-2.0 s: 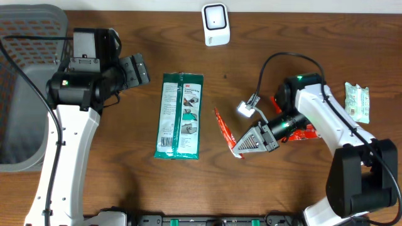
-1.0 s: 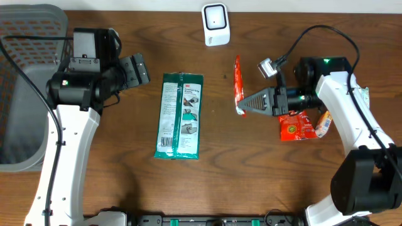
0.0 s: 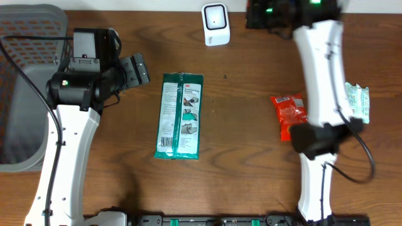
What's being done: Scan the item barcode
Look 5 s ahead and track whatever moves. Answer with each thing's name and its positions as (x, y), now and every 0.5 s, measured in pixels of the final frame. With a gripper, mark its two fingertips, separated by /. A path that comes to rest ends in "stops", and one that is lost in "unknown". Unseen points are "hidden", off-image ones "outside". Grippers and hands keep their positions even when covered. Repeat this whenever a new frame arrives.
red stick sachet: (248, 5) hidden hidden hidden (328, 21) (346, 69) (343, 96) (337, 100) stops
red candy bag: (293, 117) (293, 117) (293, 117) (293, 117) (293, 117) (293, 117) (293, 117) (293, 117) (293, 117) (293, 117) (277, 117)
robot's right gripper: (247, 19)/(247, 19) (217, 32)/(217, 32) (219, 35)/(219, 35) (236, 43)/(236, 43) (326, 40)/(326, 40) (341, 92)/(341, 92) (339, 109)/(353, 113) (337, 93)/(361, 100) (307, 85)/(327, 91) (281, 107)/(300, 108) (259, 112)/(277, 109)

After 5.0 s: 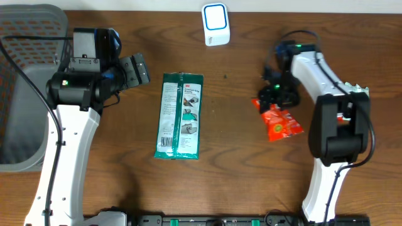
red candy bag: (277, 117) (254, 116) (254, 116) (254, 116) (254, 116) (253, 115) (248, 116) (246, 116) (244, 114) stops
robot's right gripper: (259, 112)/(277, 109) (239, 102)/(258, 99) (244, 115)/(263, 108) (246, 122)/(264, 114) (245, 124)/(261, 117) (251, 122)/(257, 119) (238, 125)/(255, 118) (239, 126)/(252, 120) (233, 124)/(246, 116) (238, 122)/(247, 117) (234, 119)/(247, 112)

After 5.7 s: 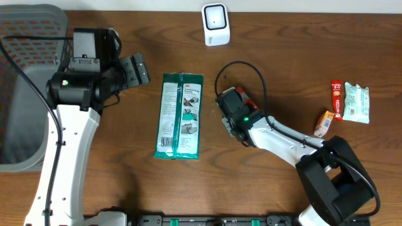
red candy bag: (244, 111) (240, 109) (233, 99) (213, 48) (205, 12) (213, 18) (213, 22) (210, 24) (220, 11) (295, 48) (340, 94)
robot's right gripper: (233, 119)/(245, 112) (241, 116)/(243, 115) (241, 105)/(241, 105) (207, 37)/(207, 37) (210, 6)/(210, 6) (218, 18)/(218, 18) (218, 23)/(218, 23) (214, 25)/(214, 25) (226, 6)/(226, 6) (298, 38)/(298, 38) (351, 92)/(353, 93)

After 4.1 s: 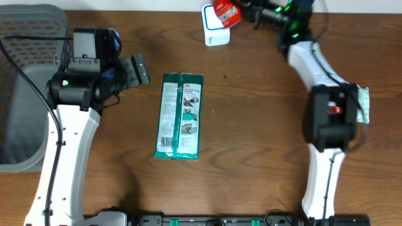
red candy bag: (226, 6) (312, 58) (343, 103) (347, 112) stops
small orange tissue pack: hidden (324, 124) (323, 124) (323, 124) (323, 124) (309, 119) (306, 117) stops
robot's right gripper: outside (317, 60)/(317, 60) (348, 95)/(359, 98) (338, 96)/(370, 107) (319, 115)/(337, 124) (302, 122)/(317, 128) (280, 106)/(295, 110) (321, 114)/(330, 120) (315, 114)/(320, 118) (311, 117)/(317, 122) (311, 117)/(314, 120)

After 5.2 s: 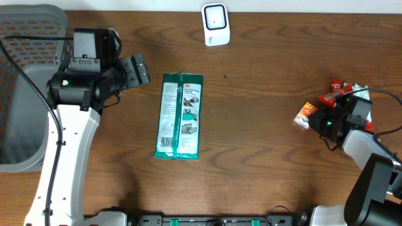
small orange tissue pack: (306, 116) (303, 118) (305, 82) (286, 14) hidden hidden hidden (323, 79) (317, 89) stops
robot's right gripper: (310, 117)/(314, 119) (309, 120)/(309, 120) (312, 79)/(312, 79) (292, 11)/(292, 11) (231, 6)/(231, 6) (227, 24)/(227, 24) (303, 28)/(303, 28) (329, 83)/(329, 83) (316, 87)/(344, 95) (270, 73)/(287, 80) (213, 93)/(230, 95)

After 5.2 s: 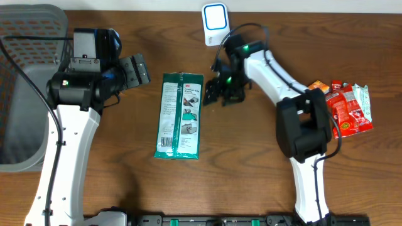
green 3M packet: (180, 116) (180, 116) (180, 116) (180, 116) (179, 115) (178, 114) (179, 116) (181, 119) (193, 104) (205, 77) (216, 43)
robot's left gripper: (112, 76)/(143, 68) (112, 76)/(143, 68) (116, 97)/(147, 89) (141, 115)/(148, 114) (151, 114)/(155, 113) (156, 120)/(161, 118) (162, 122)/(167, 121) (164, 123)/(169, 121) (161, 117)/(167, 116) (129, 102)/(135, 100) (102, 105)/(132, 97)
robot's right gripper: (204, 105)/(221, 106) (193, 109)/(210, 111) (190, 111)/(208, 112) (189, 116)/(207, 116) (187, 124)/(203, 124) (185, 123)/(197, 124) (176, 129)/(186, 128) (178, 130)/(184, 129) (190, 128)/(190, 128) (205, 100)/(205, 100) (220, 74)/(221, 74)

